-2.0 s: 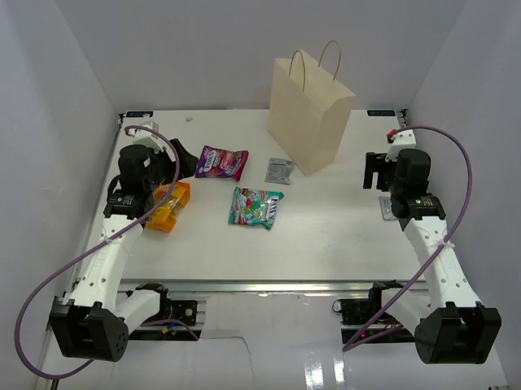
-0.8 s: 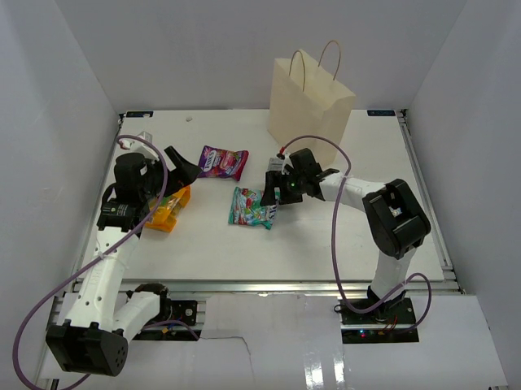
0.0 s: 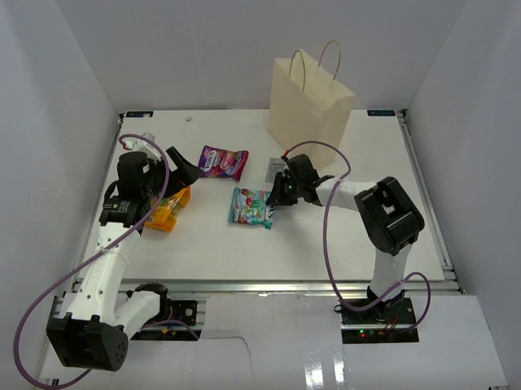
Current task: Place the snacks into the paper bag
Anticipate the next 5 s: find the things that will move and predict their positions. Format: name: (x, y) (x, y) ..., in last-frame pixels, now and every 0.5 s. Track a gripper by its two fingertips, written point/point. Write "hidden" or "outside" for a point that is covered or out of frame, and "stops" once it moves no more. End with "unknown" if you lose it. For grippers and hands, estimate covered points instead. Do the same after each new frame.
teal candy bag: (254, 207) (252, 207) (275, 88) (327, 10) (321, 49) hidden hidden hidden hidden hidden hidden
orange snack bag: (167, 206) (167, 206) (167, 206) (167, 206) (167, 206) (167, 206) (167, 206) (167, 206) (167, 206) (169, 204) (200, 188)
robot's left gripper: (179, 181)/(200, 170) (179, 179)/(200, 168) (180, 173)/(201, 163) (181, 170)/(202, 160) (181, 170)/(202, 161) (181, 171)/(202, 161) (173, 172)/(195, 160) (173, 185)/(198, 184) (165, 191)/(188, 194) (174, 193)/(176, 193) (193, 173)/(193, 173)
robot's right gripper: (268, 203)/(270, 203) (264, 195)/(265, 194) (298, 68)/(299, 67) (354, 2)/(356, 2) (335, 49)/(336, 48) (332, 59)/(336, 57) (324, 66)/(348, 52) (318, 129)/(331, 105) (314, 163)/(322, 144) (313, 170)/(320, 151) (296, 186)/(299, 165)

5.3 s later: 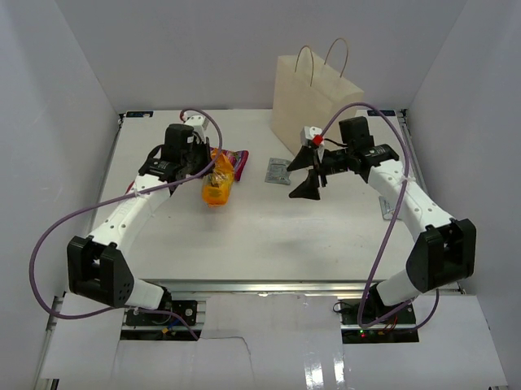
orange snack bag: (218, 178) (236, 171) (245, 168) (247, 168) (252, 166) (265, 132) (296, 58) (328, 34) (338, 38) (349, 29) (343, 45)
robot's left gripper: (213, 164)/(213, 164) (237, 153)/(237, 153) (241, 153)/(241, 153) (242, 154)/(242, 154) (242, 154)/(251, 152) (228, 134)/(245, 137) (218, 142)/(237, 143) (219, 145)/(237, 146) (219, 150)/(237, 151) stops
robot's right gripper: (287, 195)/(286, 170) (244, 160)/(257, 142) (243, 149)/(258, 141) (246, 148)/(251, 145) (248, 148)/(249, 147) (262, 126)/(262, 125) (320, 5)/(320, 5) (343, 2)/(344, 1) (343, 9)/(344, 8) outside (350, 11)/(351, 10)

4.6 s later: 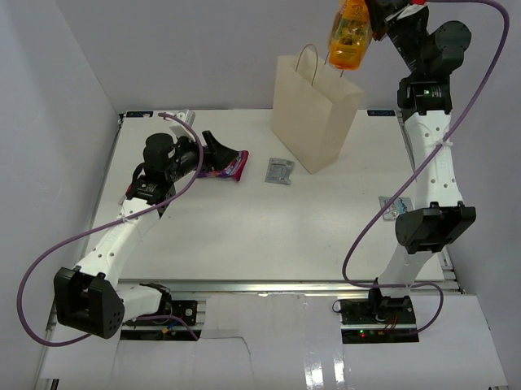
orange snack bag: (351, 28) (342, 48) (337, 59) (336, 54) (343, 45) (346, 41) (345, 43) (340, 50) (330, 65) (327, 74) hidden
robot's left gripper: (219, 152)/(237, 152) (219, 153)/(238, 153) (219, 154)/(237, 155) (220, 155)/(238, 155) (220, 157)/(238, 157) (220, 159)/(238, 159) (220, 158)/(238, 159) (220, 159)/(238, 159) (220, 159)/(238, 159) (220, 159)/(238, 159) (217, 163)/(236, 161)
robot's right gripper: outside (348, 16)/(348, 15) (342, 32)/(342, 31) (344, 24)/(344, 23) (355, 12)/(355, 12) (360, 8)/(361, 8) (361, 8)/(362, 7) (355, 18)/(355, 18) (334, 38)/(335, 37) (330, 50)/(336, 45) (325, 65)/(342, 46)

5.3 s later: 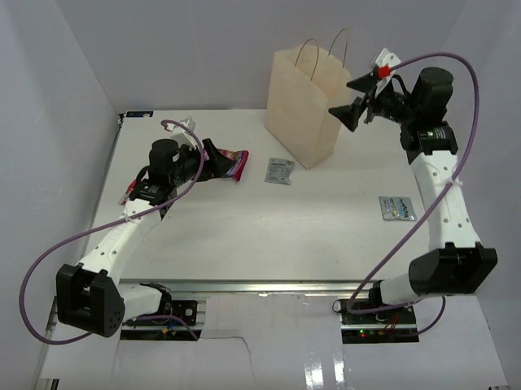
silver and blue snack packet: (397, 208) (397, 208) (397, 208) (397, 208) (392, 205) (374, 164) (352, 86) (331, 53) hidden hidden hidden
robot's left gripper: (214, 165)/(233, 162) (216, 170)/(235, 165) (218, 171)/(236, 167) (218, 172)/(236, 168) (218, 172)/(236, 167) (219, 173)/(237, 168) (224, 169)/(240, 165) (228, 170)/(243, 165) (246, 170)/(262, 165) (265, 176)/(285, 176) (268, 172)/(289, 177)
robot's right gripper: (330, 108)/(347, 84) (376, 222)/(403, 217) (379, 221)/(406, 218) (378, 209)/(399, 207) (385, 207)/(388, 206) (368, 188)/(369, 187) (342, 75)/(343, 73) (322, 64)/(330, 61) (326, 68)/(339, 60) (350, 161)/(367, 150) (348, 183)/(364, 173)

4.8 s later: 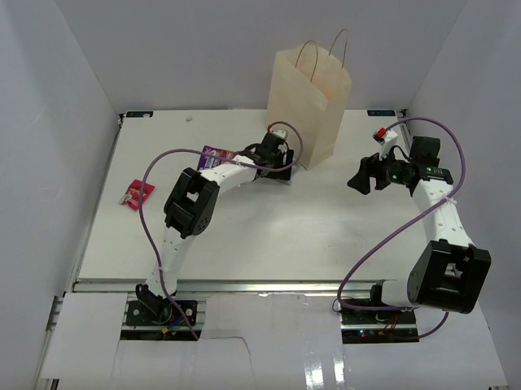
grey snack packet: (281, 171) (286, 171) (290, 179) (295, 186) (298, 183) (303, 140) (311, 89) (334, 58) hidden hidden hidden
robot's left gripper: (267, 172)/(288, 175) (272, 174)/(286, 177) (276, 186)/(280, 187) (285, 199)/(288, 200) (288, 195)/(291, 196) (280, 185)/(293, 189) (241, 149)/(260, 152) (212, 155)/(233, 149) (197, 172)/(211, 155) (198, 179)/(212, 164) (205, 188)/(211, 169)
robot's right gripper: (348, 183)/(364, 173) (347, 182)/(363, 173) (337, 191)/(350, 180) (302, 195)/(313, 190) (300, 184)/(302, 184) (299, 180)/(299, 180) (317, 92)/(317, 92) (343, 51)/(344, 51) (329, 68)/(350, 58) (336, 126)/(353, 107) (330, 152)/(343, 135)

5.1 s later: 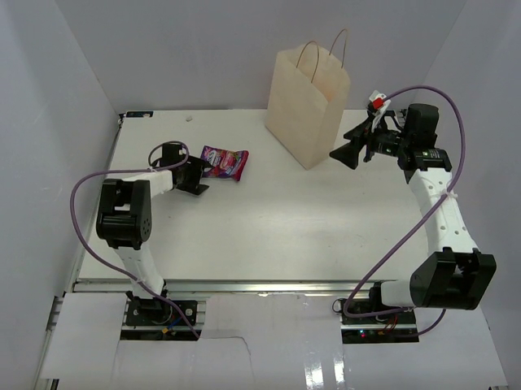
purple candy bag: (221, 163) (221, 163) (232, 164) (241, 180) (238, 183) (243, 190) (250, 202) (258, 203) stops
robot's left gripper: (207, 186)/(212, 167) (212, 178)/(213, 170) (219, 169)/(219, 169) (229, 175)/(229, 175) (238, 175)/(238, 175) (244, 184)/(244, 184) (252, 198)/(252, 198) stops
robot's right gripper: (330, 153)/(343, 136) (326, 165)/(336, 147) (305, 186)/(311, 169) (274, 180)/(290, 175) (257, 177)/(268, 174) (267, 184)/(262, 158) (269, 188)/(259, 160) (267, 208)/(254, 182) (264, 195)/(254, 168) (261, 197)/(256, 186) (261, 194)/(261, 194)

